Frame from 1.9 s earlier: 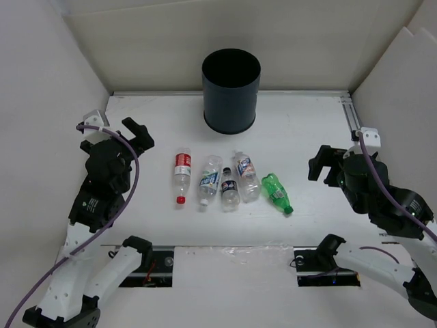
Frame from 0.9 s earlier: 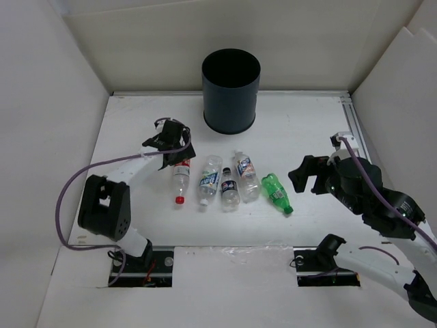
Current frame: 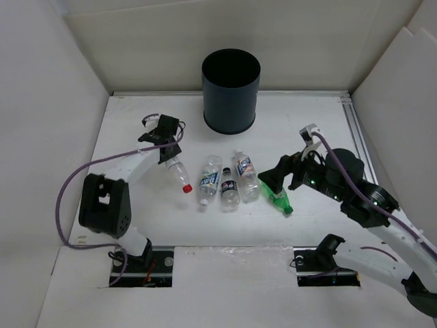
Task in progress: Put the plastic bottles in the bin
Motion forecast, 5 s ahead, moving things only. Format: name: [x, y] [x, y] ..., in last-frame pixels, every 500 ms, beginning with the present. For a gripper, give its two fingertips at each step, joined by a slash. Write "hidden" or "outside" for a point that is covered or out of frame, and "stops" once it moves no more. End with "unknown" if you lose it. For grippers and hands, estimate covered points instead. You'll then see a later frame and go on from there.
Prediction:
clear bottle with red label and red cap: [174, 167] [187, 137] [192, 130] [206, 95] [242, 45] [234, 68] [227, 86] stops
clear bottle with blue-green label: [210, 180] [210, 180] [210, 180] [210, 180] [210, 180] [210, 180] [210, 180] [211, 179] [201, 175] [209, 156] [212, 143]
robot's left gripper: [165, 156]/[172, 152] [189, 110]/[197, 108] [201, 111]/[207, 110] [186, 101]/[205, 94] [154, 109]/[176, 100] [170, 134]/[193, 128] [191, 157]/[213, 152] [202, 167]/[222, 163] [196, 165]/[207, 161] [208, 134]/[219, 130] [208, 123]/[219, 122]
robot's right gripper: [257, 174]/[276, 163] [197, 158]/[206, 145] [181, 146]/[185, 136] [185, 118]/[189, 114] [231, 45]/[238, 47] [234, 49]/[254, 52] [240, 72]/[265, 74] [242, 123]/[265, 123] [238, 133]/[260, 130] [210, 162]/[224, 153] [191, 158]/[198, 153]

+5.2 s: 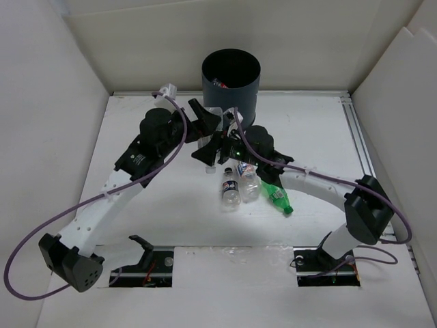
clear bottle with blue-green label: [211, 139] [228, 70] [234, 50] [220, 83] [219, 82] [219, 82] [219, 82] [219, 82] [219, 82] hidden hidden
small clear bottle with black cap: [230, 189] [230, 189] [230, 189] [230, 189] [230, 189] [230, 189] [225, 186] [211, 165] [204, 163] [209, 123] [218, 60]
robot's left gripper: [197, 123]/[218, 117] [155, 126]/[175, 111] [169, 137]/[192, 128] [190, 149]/[212, 142] [212, 178]/[235, 174] [215, 179]/[236, 175] [213, 180]/[223, 177] [199, 143]/[210, 139] [194, 144]/[206, 141] [186, 139]/[212, 131] [155, 146]/[178, 131]
robot's right gripper: [193, 153]/[202, 148] [210, 74]/[223, 74] [218, 51]/[238, 55] [236, 59]/[260, 62] [249, 108]/[275, 110] [254, 123]/[280, 125] [249, 135]/[274, 133] [223, 163]/[239, 151] [200, 178]/[210, 164] [197, 171]/[205, 162] [202, 78]/[218, 75]

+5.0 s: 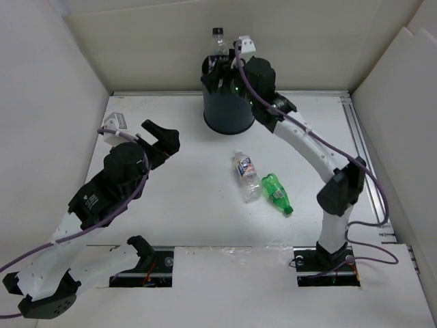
small clear bottle with black cap: [218, 58] hidden hidden [247, 81] stops
clear bottle with blue-orange label: [247, 176] [247, 176] [247, 176] [247, 176] [249, 176] [236, 161] [234, 148] [231, 138] [229, 88] [235, 40] [230, 77]
robot's left gripper: [155, 146]/[178, 131] [166, 153]/[191, 142] [206, 160]/[231, 155] [233, 156]/[256, 151] [239, 166]/[253, 162] [224, 153]/[237, 148] [229, 132]/[243, 128] [219, 127]/[242, 122] [166, 132]/[186, 116] [169, 141]/[193, 130] [179, 144]/[204, 135]
robot's right gripper: [202, 78]/[218, 74] [222, 67]/[244, 67] [261, 77]/[288, 82] [287, 121]/[311, 127] [288, 126]/[311, 132] [263, 147]/[283, 145] [234, 158]/[248, 149] [223, 157]/[229, 152] [222, 92]/[233, 91] [225, 42]/[239, 46] [237, 54]/[259, 58]

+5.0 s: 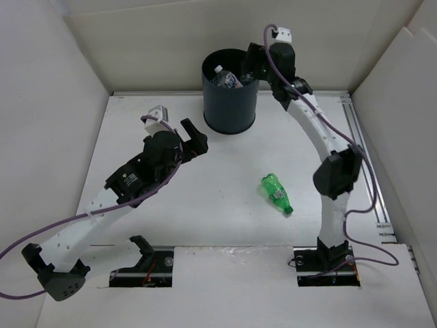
green plastic bottle: [277, 193] [277, 193] [277, 194] [273, 196] [267, 190] [258, 173] [242, 166] [231, 158] [227, 122] [230, 63] [229, 64]
robot's left gripper: [179, 145]/[205, 136] [183, 155]/[208, 147] [184, 161]/[208, 154] [186, 164]/[209, 157] [190, 168]/[214, 162] [221, 171]/[238, 177] [240, 172]/[252, 184] [240, 166]/[245, 170] [232, 126]/[243, 127] [227, 66]/[240, 62] [210, 62]/[232, 54]
robot's right gripper: [243, 63]/[266, 66] [269, 155]/[292, 154] [260, 178]/[282, 178] [260, 186]/[275, 186] [254, 183]/[268, 183] [250, 153]/[261, 154] [236, 148]/[242, 147] [227, 149]/[231, 147] [260, 141]/[273, 143] [259, 166]/[275, 167] [270, 183]/[284, 181]

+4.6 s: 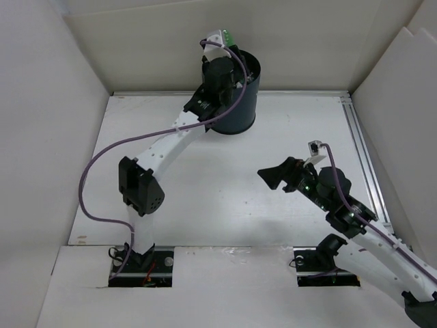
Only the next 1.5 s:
green plastic bottle: [232, 55] [228, 67] [223, 80] [222, 83]
robot's left gripper: [227, 61]/[240, 57] [208, 62]/[230, 54] [190, 54]/[218, 46] [152, 155]/[177, 146]
robot's right gripper: [259, 170]/[274, 170] [270, 186]/[286, 183] [276, 173]/[298, 173] [298, 167]/[322, 166]

